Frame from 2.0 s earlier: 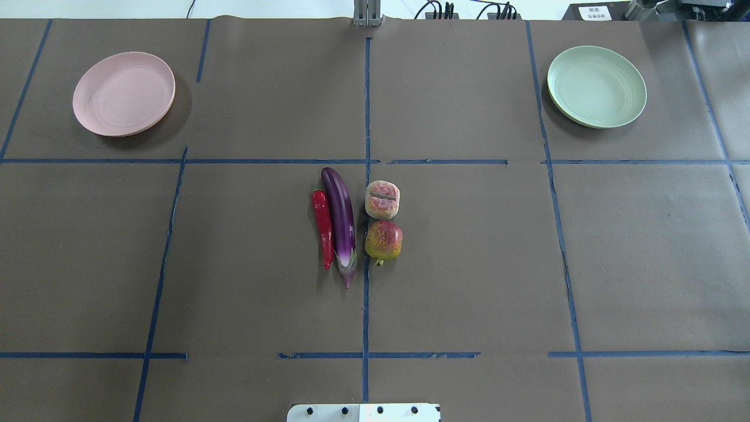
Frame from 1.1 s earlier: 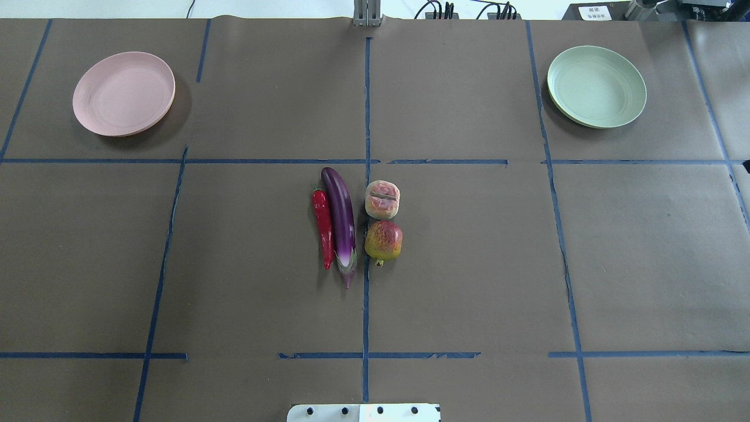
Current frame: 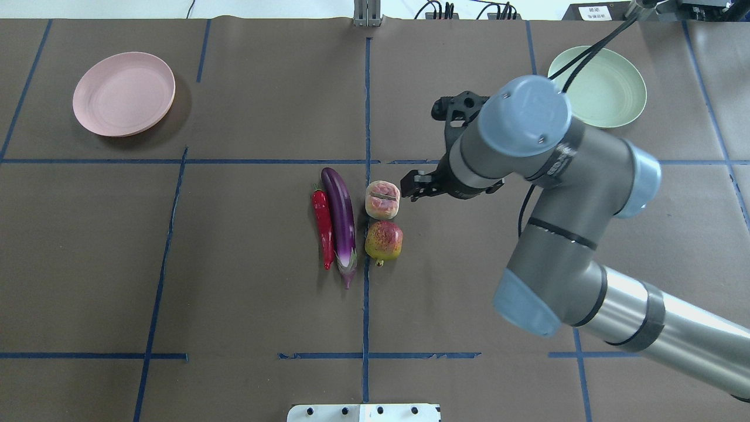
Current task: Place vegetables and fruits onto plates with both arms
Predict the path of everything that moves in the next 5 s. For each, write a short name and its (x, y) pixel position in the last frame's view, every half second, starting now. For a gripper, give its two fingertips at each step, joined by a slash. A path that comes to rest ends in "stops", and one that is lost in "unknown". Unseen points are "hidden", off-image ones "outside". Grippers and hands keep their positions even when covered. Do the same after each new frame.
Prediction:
pomegranate: (383, 241) (383, 241) (384, 237) (388, 225) (414, 188) (524, 103) (588, 81) (607, 93) (609, 100) stops
robot's left gripper: outside outside outside outside outside outside outside outside outside outside outside/(41, 142)
robot's right gripper: (411, 198)/(459, 195) (364, 222)/(410, 220) (363, 235)/(406, 232) (366, 238)/(402, 235) (391, 185)/(427, 183) (498, 106)/(534, 99) (572, 80)/(602, 72) (589, 94)/(617, 86) (588, 84)/(625, 74) (605, 73)/(643, 66) (655, 95)/(698, 90)

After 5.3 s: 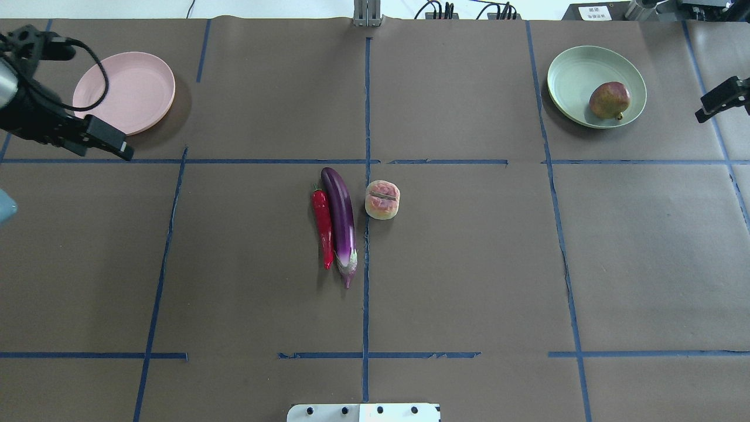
purple eggplant: (341, 225) (341, 225) (341, 225) (341, 225) (344, 224) (342, 201) (255, 115) (146, 56) (134, 73) (126, 84) (125, 84)
robot's left gripper: (87, 151)/(130, 156) (194, 185)/(242, 184) (275, 216)/(319, 213) (326, 231)/(363, 229) (337, 235)/(367, 233) (339, 212)/(354, 210) (259, 135)/(274, 133) (148, 74)/(163, 75) (114, 85)/(128, 86) (92, 92)/(128, 97) (86, 84)/(125, 87)
robot's right gripper: (699, 119)/(744, 112) outside outside outside outside outside outside outside outside outside (667, 135)/(711, 128)

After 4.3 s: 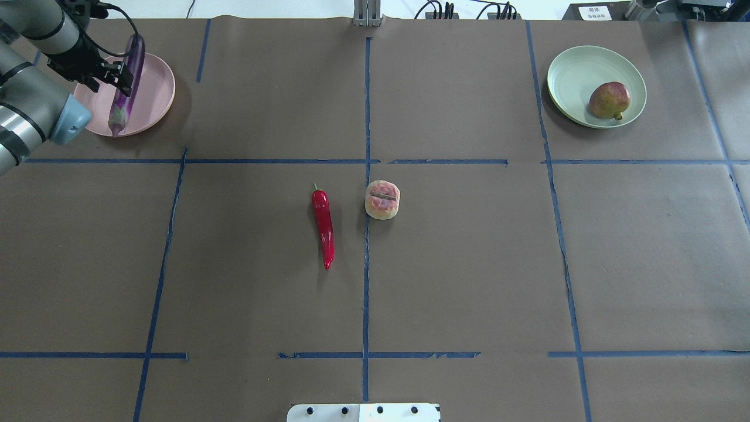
pink peach: (382, 200) (382, 200) (382, 200) (382, 200) (382, 200) (382, 200) (383, 196) (416, 154) (503, 87) (555, 67) (570, 79)
robot's left gripper: (101, 91)/(127, 95) (85, 87)/(124, 90) (88, 80)/(128, 83) (94, 76)/(135, 77) (93, 78)/(135, 79) (93, 79)/(134, 80) (93, 80)/(134, 80) (94, 83)/(135, 83) (100, 88)/(140, 89) (105, 90)/(145, 90) (106, 89)/(146, 90)
robot's right gripper: outside (727, 144)/outside (549, 142)/(595, 137) (420, 153)/(467, 156) (371, 163)/(415, 167) (362, 187)/(405, 189) (364, 197)/(402, 198) (388, 152)/(421, 153) (481, 86)/(512, 80) (548, 70)/(577, 62) (555, 79)/(588, 70)

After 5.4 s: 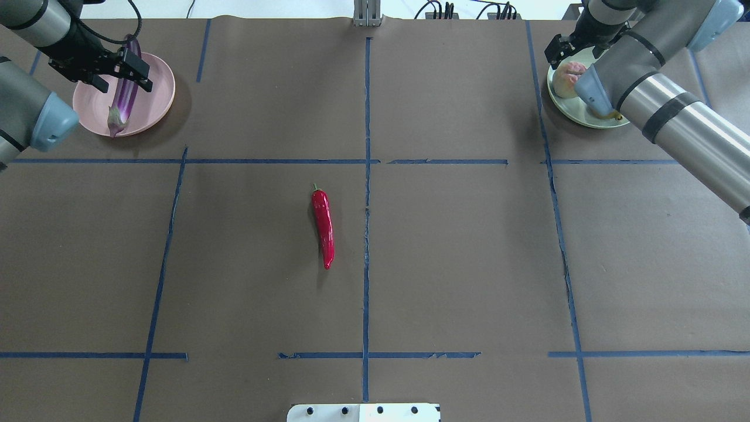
red chili pepper: (323, 227) (323, 227) (323, 227) (323, 227) (326, 227) (302, 201) (256, 151) (194, 118) (130, 88) (148, 97) (149, 97)
robot's left gripper: (114, 92)/(154, 91) (176, 121)/(217, 114) (244, 155)/(285, 144) (291, 204)/(334, 196) (311, 230)/(343, 225) (319, 226)/(331, 224) (263, 165)/(275, 163) (157, 96)/(170, 97) (117, 90)/(129, 91) (102, 78)/(135, 82) (52, 73)/(92, 77)
robot's right gripper: (555, 61)/(594, 51) (611, 52)/(651, 45) (705, 105)/(746, 99) outside outside outside outside outside outside outside outside

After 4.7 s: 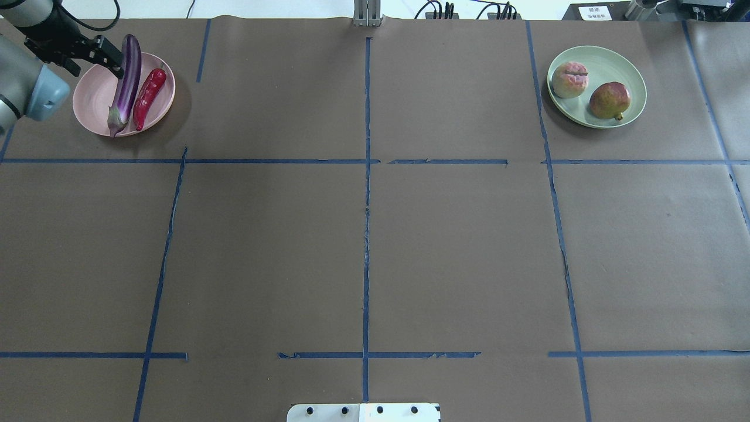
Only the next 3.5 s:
robot's left gripper: (79, 74)/(120, 77) (15, 78)/(56, 86) outside outside outside outside outside outside

